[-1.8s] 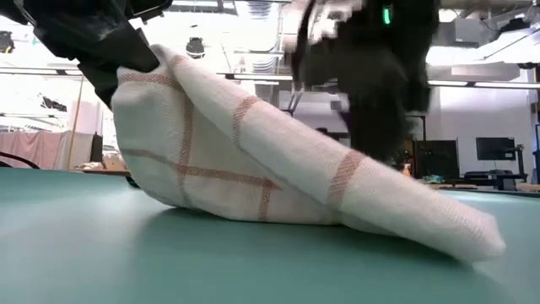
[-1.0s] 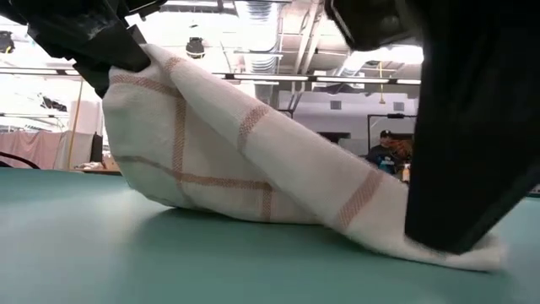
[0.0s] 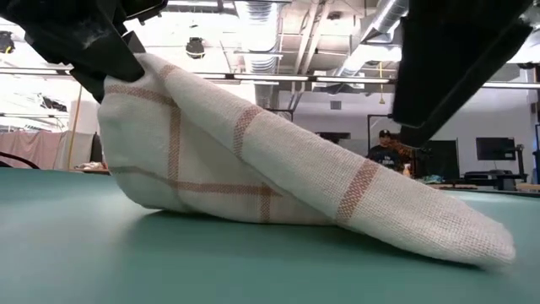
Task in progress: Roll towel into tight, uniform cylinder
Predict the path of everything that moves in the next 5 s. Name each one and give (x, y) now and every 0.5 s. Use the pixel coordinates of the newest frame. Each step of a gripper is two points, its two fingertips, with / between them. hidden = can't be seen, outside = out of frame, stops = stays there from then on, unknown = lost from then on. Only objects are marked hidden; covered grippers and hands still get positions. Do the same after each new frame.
white towel with red checks: (264, 171) (267, 173) (261, 160) (249, 135) (244, 135) (238, 135) (230, 138) (223, 149) (215, 160) (204, 169) (195, 181)
robot's left gripper: (154, 77)/(148, 68) (152, 80)/(146, 72) (120, 50)/(115, 43) (181, 13)/(181, 12) (214, 67)/(214, 67) (226, 56)/(227, 56) (212, 64)/(212, 64) (172, 94)/(172, 94) (122, 113)/(122, 112) (113, 127)/(112, 126) (116, 154)/(116, 154)
robot's right gripper: (406, 132)/(410, 153) outside/(450, 282) (378, 155)/(379, 155) (300, 35)/(300, 35) (289, 75)/(289, 75) (286, 81)/(286, 81) (285, 69)/(285, 69) (292, 82)/(293, 82) (323, 140)/(323, 140) (291, 141)/(291, 141) (291, 172)/(291, 172)

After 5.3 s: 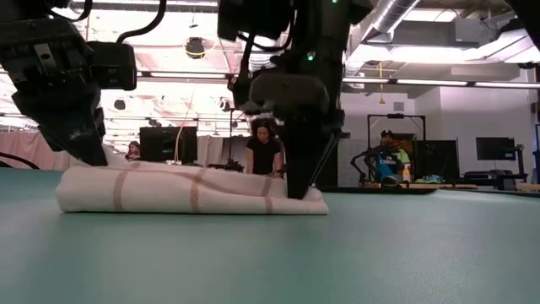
white towel with red checks: (191, 191) (186, 186) (181, 181) (171, 178) (169, 181) (170, 185) (169, 187) (168, 188) (171, 193) (175, 196) (178, 194)
robot's left gripper: (113, 162)/(113, 161) (106, 164)/(104, 160) (91, 153)/(87, 149) (63, 105)/(63, 105) (62, 52)/(62, 52) (125, 135)/(125, 135) (112, 189)/(112, 189) (92, 152)/(92, 152) (116, 164)/(116, 164) (107, 204)/(107, 204) (102, 208)/(102, 208)
robot's right gripper: (298, 200)/(298, 200) (296, 208)/(296, 208) (292, 209)/(292, 209) (289, 208)/(289, 208) (285, 208)/(285, 208) (285, 208)/(285, 208) (284, 208)/(285, 208) (282, 207)/(283, 207) (282, 207)/(283, 207) (281, 206)/(284, 205) (292, 138)/(291, 142)

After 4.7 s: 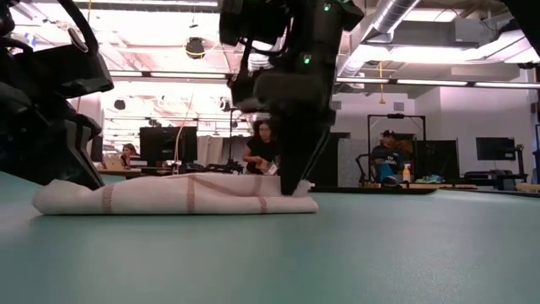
white towel with red checks: (175, 196) (179, 193) (179, 193) (178, 194) (185, 192) (193, 190) (184, 189) (173, 193) (165, 193) (159, 191) (148, 192)
robot's left gripper: (103, 207)/(103, 207) (102, 208)/(102, 208) (102, 209)/(102, 209) (105, 209)/(105, 209) (104, 210)/(104, 210) (105, 216)/(105, 216) (97, 219)/(97, 219) (83, 219)/(83, 219) (75, 220)/(75, 220) (79, 219)/(79, 219) (74, 216)/(74, 216)
robot's right gripper: (286, 194)/(290, 194) (290, 95)/(275, 102) (281, 160)/(267, 158) (304, 217)/(291, 207) (306, 226)/(305, 223) (324, 168)/(324, 170) (306, 166)/(306, 168) (303, 201)/(304, 202) (290, 180)/(291, 181) (273, 178)/(274, 179) (253, 184)/(253, 185)

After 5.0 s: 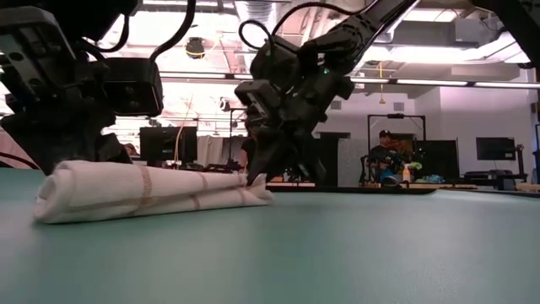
white towel with red checks: (148, 192) (169, 186) (187, 183) (189, 190) (208, 180) (208, 180) (208, 180) (212, 191) (212, 191) (215, 191) (219, 192)
robot's left gripper: (74, 216)/(74, 216) (78, 217)/(78, 217) (70, 205)/(70, 205) (74, 204)/(74, 204) (39, 201)/(39, 201) (152, 94)/(152, 94) (182, 149)/(182, 149) (194, 191)/(194, 191) (176, 206)/(176, 206) (169, 210)/(169, 210) (170, 208)/(170, 208)
robot's right gripper: (253, 184)/(253, 185) (291, 168)/(291, 169) (331, 150)/(332, 152) (311, 186)/(312, 187) (304, 191)/(305, 192) (304, 191)/(305, 192) (303, 191)/(304, 192) (303, 191)/(305, 192) (302, 187)/(306, 190) (297, 137)/(302, 153) (316, 147)/(294, 141)

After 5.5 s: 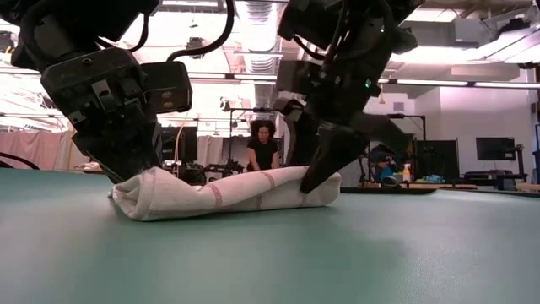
white towel with red checks: (223, 193) (219, 193) (212, 192) (203, 190) (192, 187) (180, 183) (180, 180) (179, 181) (176, 182) (173, 183) (172, 185)
robot's left gripper: (166, 209)/(166, 209) (165, 203)/(165, 203) (144, 205)/(144, 205) (146, 201)/(146, 201) (149, 198)/(149, 198) (80, 109)/(80, 109) (200, 70)/(200, 70) (208, 66)/(208, 66) (157, 152)/(157, 152) (138, 155)/(138, 155) (134, 155)/(134, 155)
robot's right gripper: (302, 190)/(284, 177) (300, 168)/(299, 168) (302, 174)/(301, 174) (289, 180)/(289, 181) (269, 191)/(269, 192) (270, 215)/(271, 216) (264, 216)/(265, 216) (259, 214)/(259, 215) (251, 212)/(252, 212) stops

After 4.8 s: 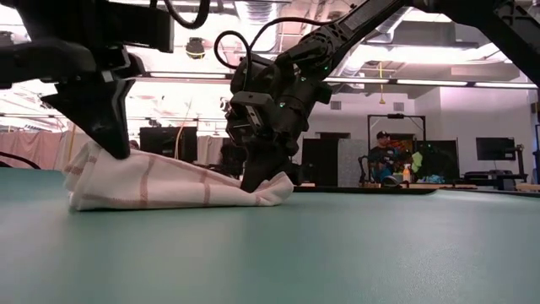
white towel with red checks: (171, 183) (174, 187) (176, 190) (178, 193) (154, 193) (141, 192) (140, 192) (141, 192) (142, 192) (143, 192) (152, 192)
robot's left gripper: (137, 151)/(137, 151) (129, 186)/(129, 186) (108, 211)/(108, 211) (104, 213)/(104, 213) (79, 202)/(79, 202) (71, 203)/(71, 203) (73, 204)/(73, 204) (72, 205)/(72, 205) stops
robot's right gripper: (250, 211)/(251, 212) (251, 211)/(251, 212) (252, 194)/(255, 198) (272, 158)/(271, 163) (314, 79)/(303, 84) (247, 139)/(218, 127) (246, 201)/(224, 188) (246, 160)/(225, 149) (235, 168)/(210, 155) (250, 224)/(228, 213) (243, 218)/(239, 214)

